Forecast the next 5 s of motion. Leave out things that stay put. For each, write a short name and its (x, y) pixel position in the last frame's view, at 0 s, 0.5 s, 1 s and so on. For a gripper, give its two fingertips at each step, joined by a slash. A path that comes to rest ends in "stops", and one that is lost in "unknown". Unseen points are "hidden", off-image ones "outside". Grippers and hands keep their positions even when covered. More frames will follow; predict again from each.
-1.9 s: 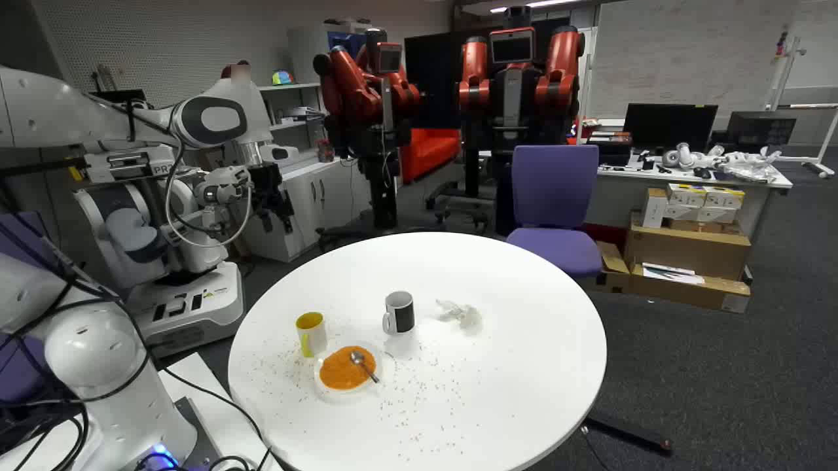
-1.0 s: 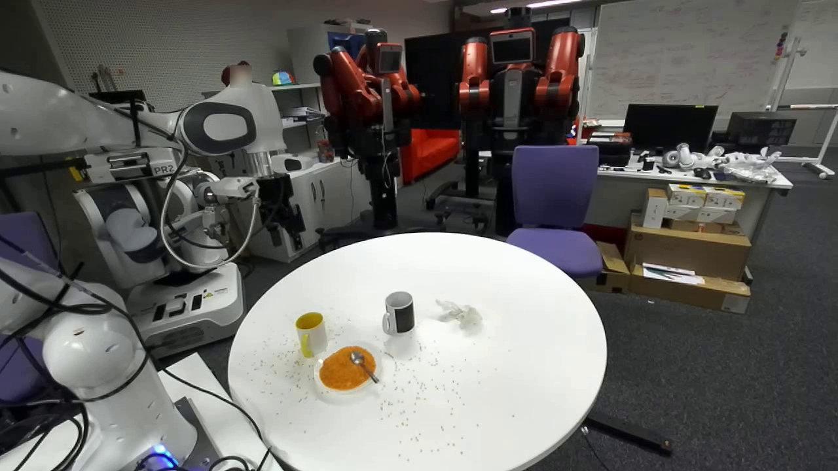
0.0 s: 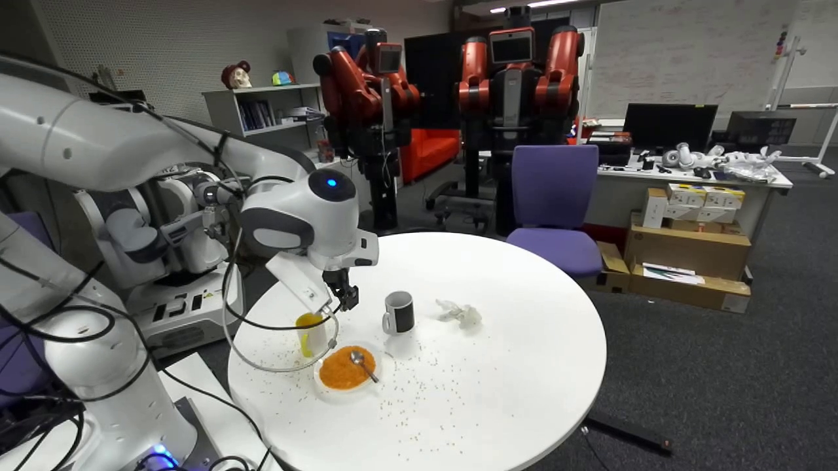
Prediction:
gripper: (344, 310)/(318, 286) (343, 320)/(320, 296) (343, 321)/(321, 297) (344, 328)/(323, 303) (349, 356)/(328, 325) (367, 377)/(346, 345) (377, 384)/(359, 351) (376, 375)/(362, 342) (377, 378)/(364, 347) (376, 383)/(363, 353) (379, 387)/(366, 356)

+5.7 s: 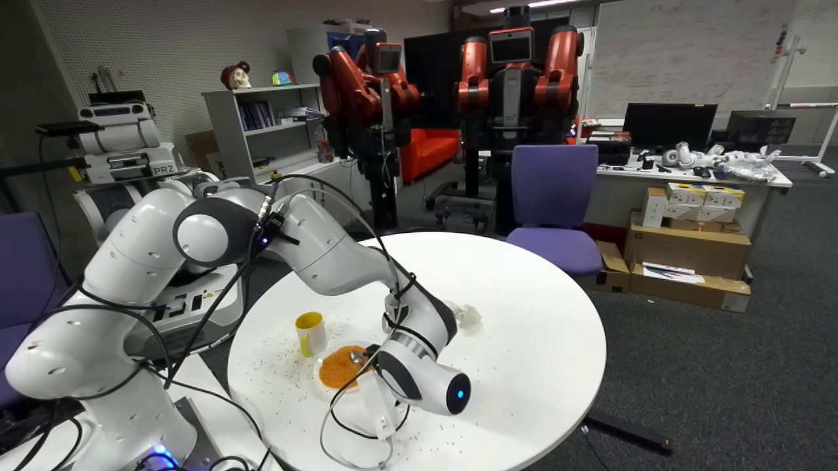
gripper: (375, 389)/(364, 358) (372, 387)/(362, 361) (372, 387)/(362, 361) (373, 391)/(364, 365) (375, 392)/(366, 364) (376, 388)/(368, 360) (375, 388)/(367, 361) (371, 385)/(367, 367) (370, 386)/(366, 369) (370, 385)/(368, 375) (369, 382)/(368, 378)

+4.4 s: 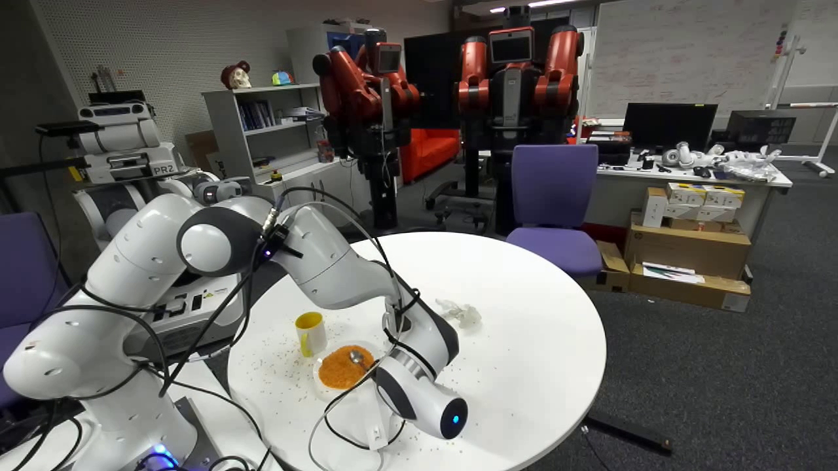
gripper: (370, 385)/(367, 374) (370, 384)/(368, 377) (368, 380)/(368, 379) (371, 377)/(371, 376) (372, 368)/(372, 367) (364, 365)/(364, 364) (371, 349)/(370, 348) (366, 341)/(365, 341) (370, 345)/(369, 344) (367, 355)/(366, 354) (367, 359)/(366, 358)

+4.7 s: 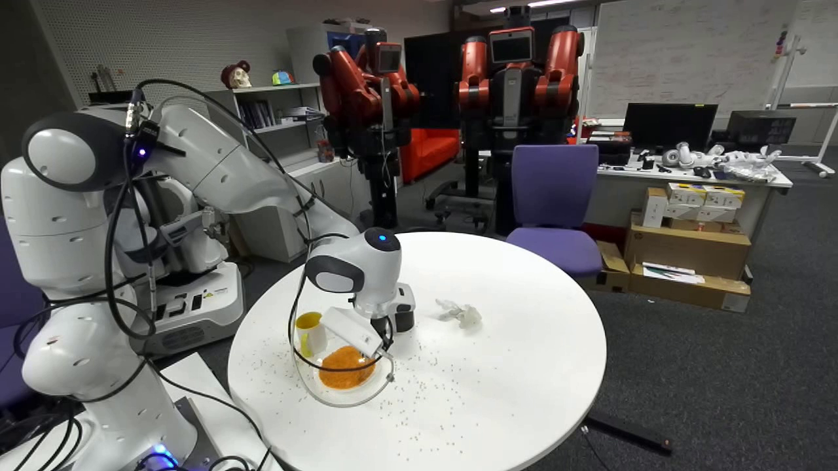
gripper: (366, 357)/(366, 356) (368, 361)/(367, 360) (370, 365)/(369, 364) (369, 364)/(368, 363) (361, 366)/(360, 365) (358, 374)/(357, 373) stops

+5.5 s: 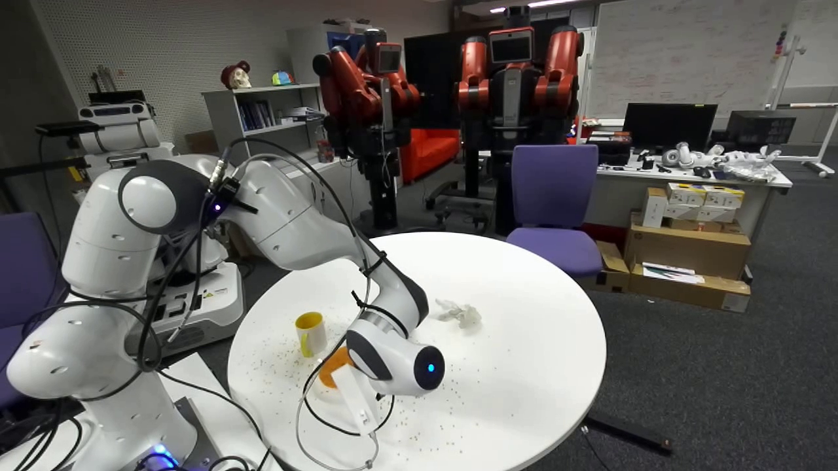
metal spoon: hidden hidden hidden (358, 373) (358, 373) (359, 370) (361, 367) (365, 361) (374, 351) (384, 337) (390, 322)
gripper: (356, 377)/(355, 376) (357, 376)/(356, 374) (357, 375)/(356, 374) (358, 376)/(358, 375) (362, 375)/(361, 374) (363, 371)/(363, 370) (365, 366)/(365, 365) (371, 363)/(370, 362) (380, 354)/(380, 353) (391, 340)/(390, 339) (396, 324)/(395, 324)

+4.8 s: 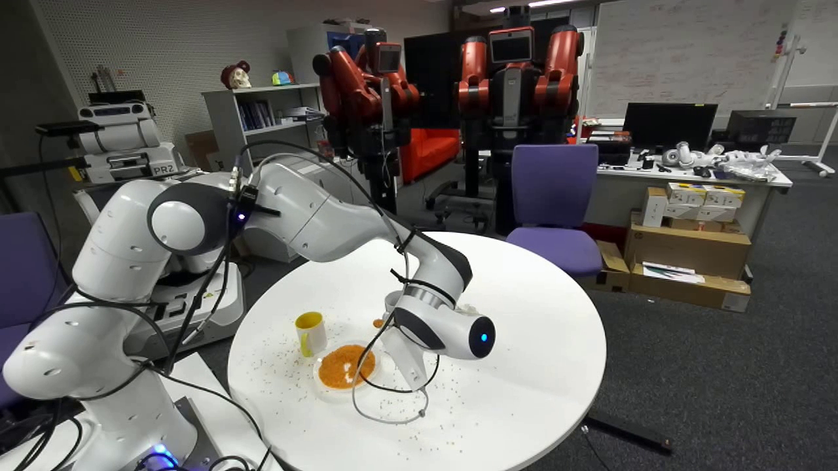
metal spoon: (389, 327) (392, 315) (396, 305) (398, 295) (400, 294) stops
gripper: (395, 331)/(394, 330) (396, 317)/(396, 317) (402, 307)/(401, 306) (403, 297)/(403, 296) (406, 296)/(406, 296) (409, 298)/(409, 297) stops

